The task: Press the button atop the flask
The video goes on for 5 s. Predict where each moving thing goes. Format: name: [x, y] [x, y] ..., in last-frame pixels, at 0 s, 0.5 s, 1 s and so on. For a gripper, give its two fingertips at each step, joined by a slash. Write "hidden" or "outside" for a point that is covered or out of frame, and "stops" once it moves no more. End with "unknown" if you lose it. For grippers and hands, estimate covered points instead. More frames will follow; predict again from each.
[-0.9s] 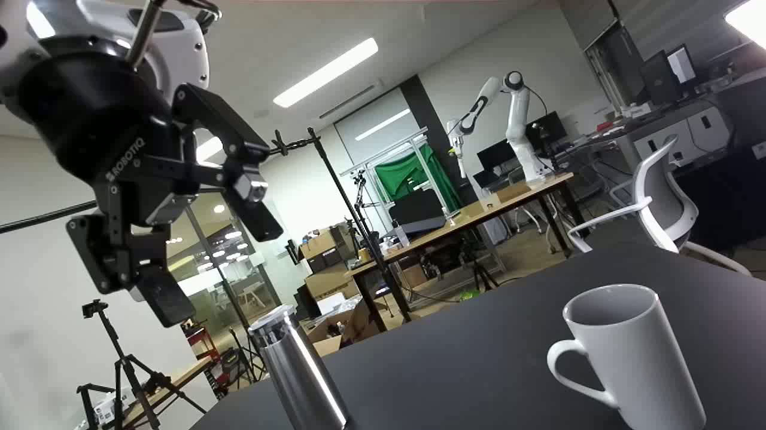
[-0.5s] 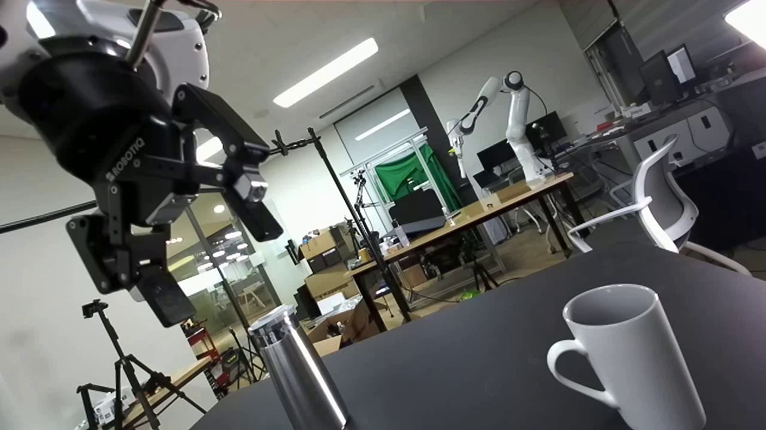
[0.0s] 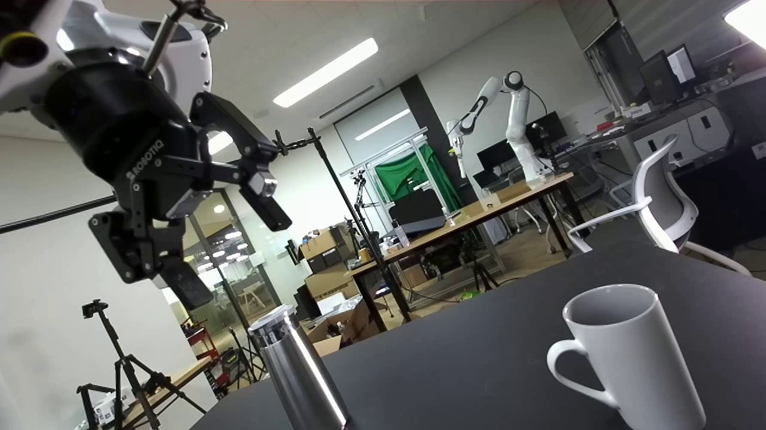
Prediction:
gripper: [279, 231]/[203, 302] [290, 248]/[260, 274] [258, 263]/[256, 264] [264, 264]/[263, 264] [263, 264]/[263, 265] [259, 265]/[258, 265] [260, 277]/[259, 277] [258, 301]/[258, 301] [264, 312]/[264, 312] [268, 315]/[268, 315] [279, 308]/[279, 308]

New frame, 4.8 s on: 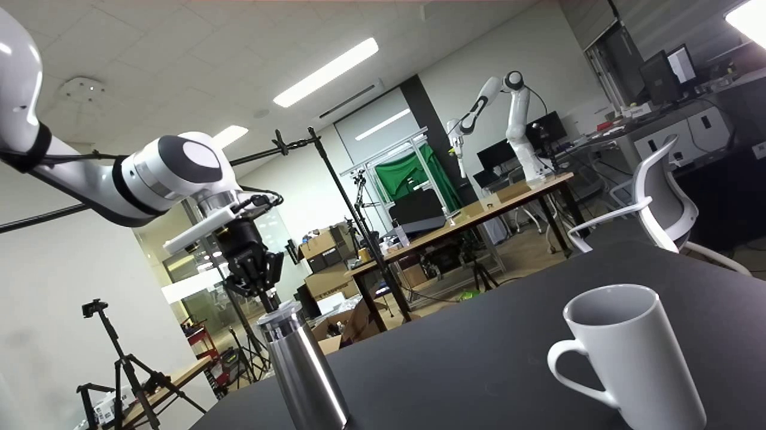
gripper: [274, 311]/[273, 311] [277, 308]/[277, 308] [265, 315]/[265, 315] [260, 316]/[260, 316] [258, 315]/[257, 315] [251, 314]/[251, 314] [251, 322]/[251, 322] [252, 323]/[251, 323] [252, 324]/[252, 324] [242, 313]/[241, 313] [229, 269]/[206, 284]

